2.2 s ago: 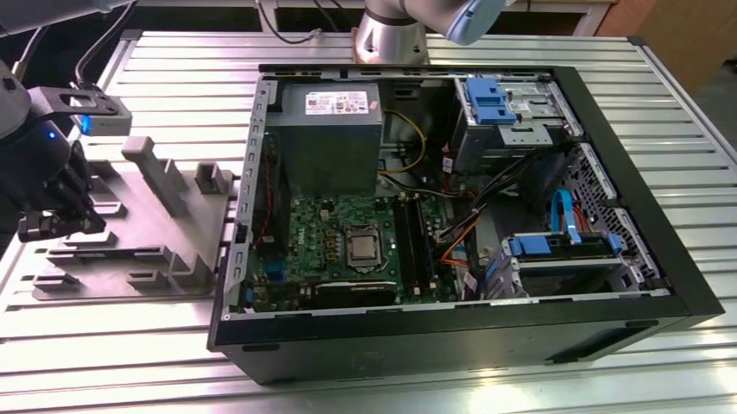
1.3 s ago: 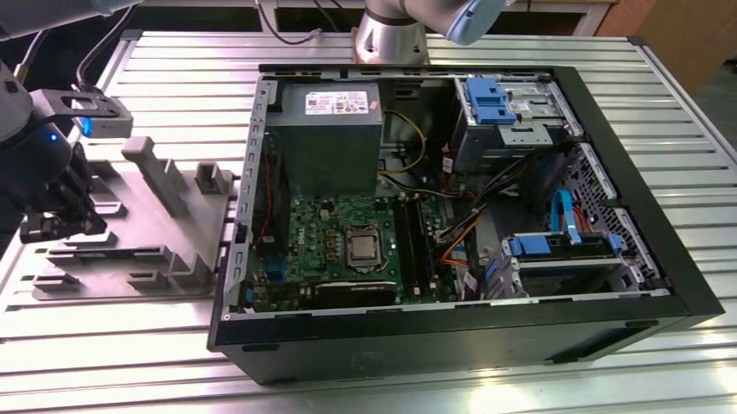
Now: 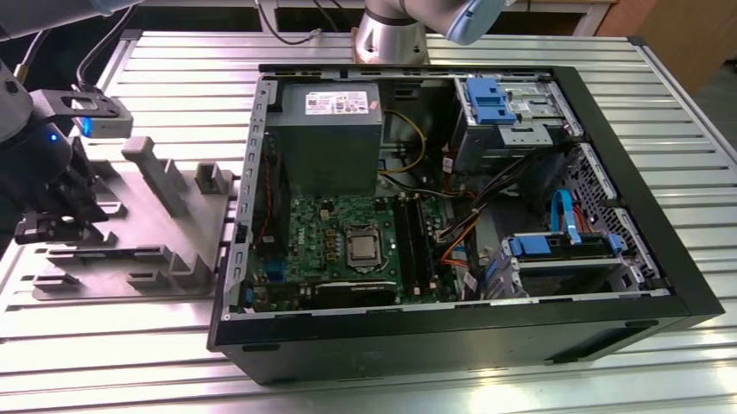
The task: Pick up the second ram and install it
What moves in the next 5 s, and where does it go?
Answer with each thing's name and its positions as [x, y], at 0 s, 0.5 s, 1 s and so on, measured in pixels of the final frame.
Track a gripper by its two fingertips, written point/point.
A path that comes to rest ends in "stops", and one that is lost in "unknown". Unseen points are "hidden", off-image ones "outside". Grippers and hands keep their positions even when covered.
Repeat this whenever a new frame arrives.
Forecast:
gripper: [105, 238]/[102, 252] [103, 238]/[99, 257] [103, 242]/[99, 261] [103, 243]/[99, 261] [103, 243]/[99, 261] [104, 243]/[100, 262] [106, 246]/[103, 264] [108, 249]/[104, 267] [109, 252]/[106, 270] stops

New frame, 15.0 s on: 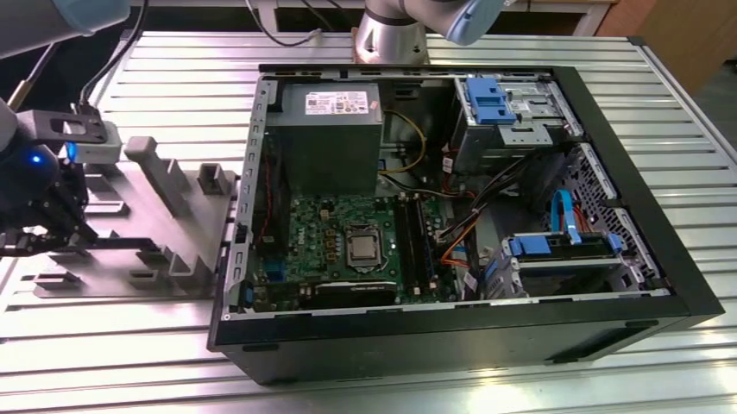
dark RAM stick: [96, 244] [90, 239] [85, 234] [80, 229] [75, 225] [71, 221] [68, 218] [65, 216] [63, 214] stops
gripper: [94, 254]/[94, 255] [89, 250]/[89, 251] [83, 245]/[83, 246] [78, 240]/[77, 241] [74, 236]/[73, 237] [70, 233]/[70, 235] [67, 230]/[66, 231] [63, 227]/[63, 229] [60, 225]/[60, 226] stops

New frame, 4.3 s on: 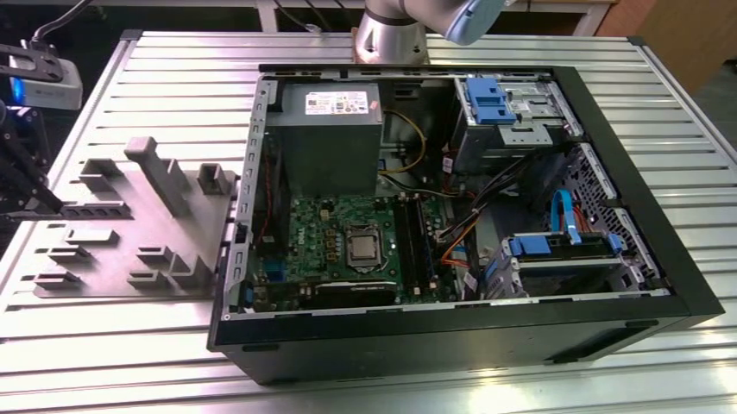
dark RAM stick: [62, 213] [60, 211] [56, 208] [49, 200] [40, 190] [30, 178] [22, 171] [13, 163] [7, 157] [3, 154] [1, 151]
gripper: [60, 225]/[60, 226] [59, 223]/[58, 225] [54, 219]/[53, 220] [46, 213]/[46, 214] [36, 203]/[35, 204] [22, 192]/[21, 193] [12, 183]/[12, 184] [6, 177]/[5, 178] outside outside outside

